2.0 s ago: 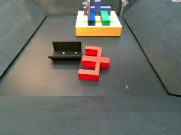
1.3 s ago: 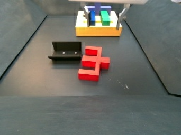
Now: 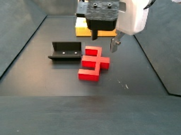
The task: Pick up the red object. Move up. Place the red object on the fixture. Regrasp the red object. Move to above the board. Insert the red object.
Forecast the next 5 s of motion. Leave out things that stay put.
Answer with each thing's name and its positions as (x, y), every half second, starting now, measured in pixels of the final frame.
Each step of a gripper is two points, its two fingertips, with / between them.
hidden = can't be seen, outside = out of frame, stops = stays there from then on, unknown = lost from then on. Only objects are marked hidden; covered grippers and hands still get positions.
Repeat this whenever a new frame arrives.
gripper: (94, 39)/(112, 50) (98, 40)/(111, 53) (101, 41)/(109, 55) (104, 41)/(107, 56) (105, 45)/(107, 59) (107, 51)/(107, 65) (107, 56)/(106, 70) (105, 57)/(104, 71) (105, 59)/(104, 68) (104, 60)/(104, 67) (105, 61)/(105, 67)

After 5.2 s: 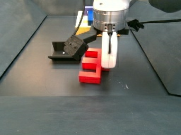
red three-pronged block: (94, 65) (94, 61) (92, 53) (87, 48) (83, 45) (80, 43) (77, 41) (75, 37) (75, 33) (74, 30) (71, 31)
gripper: (106, 61)/(106, 67) (106, 57)/(106, 64) (106, 49)/(106, 55) (99, 41)/(100, 47) (93, 36)/(95, 41) (88, 29)/(92, 34) (83, 27)/(89, 31) (79, 23)/(86, 28) (79, 21)/(87, 24) (76, 19)/(84, 21) (70, 17)/(80, 19)

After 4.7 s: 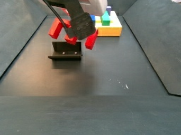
red three-pronged block: (73, 29) (70, 32) (68, 34) (67, 40) (68, 47) stops
gripper: (74, 18)/(83, 20) (69, 17)/(79, 18) (64, 18)/(74, 19) (62, 29)/(72, 29) (63, 34)/(72, 35) (57, 34)/(78, 35) (56, 35)/(76, 34) (53, 33)/(73, 31) (51, 30)/(72, 27) (49, 28)/(71, 24) (47, 28)/(71, 25)

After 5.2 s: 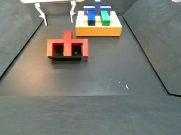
red three-pronged block: (68, 46) (68, 46) (68, 46) (68, 46) (68, 46) (68, 46) (68, 45) (69, 45) (69, 44) (65, 33) (59, 6)
gripper: (47, 25)/(71, 23) (50, 26)/(73, 25) (53, 30)/(75, 30) (57, 35)/(78, 35) (58, 38)/(78, 37) (58, 39)/(78, 38) (63, 39)/(72, 39) (65, 39)/(74, 39) (64, 39)/(73, 38) (60, 32)/(70, 32) outside

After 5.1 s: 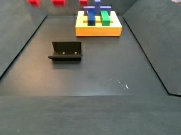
red three-pronged block: (58, 1) hidden hidden hidden hidden hidden (100, 1) (100, 4) (99, 6) (98, 9) (98, 12)
gripper: outside outside outside outside outside outside outside outside (95, 0)/outside (94, 4)/(102, 4) (93, 7)/(101, 7)

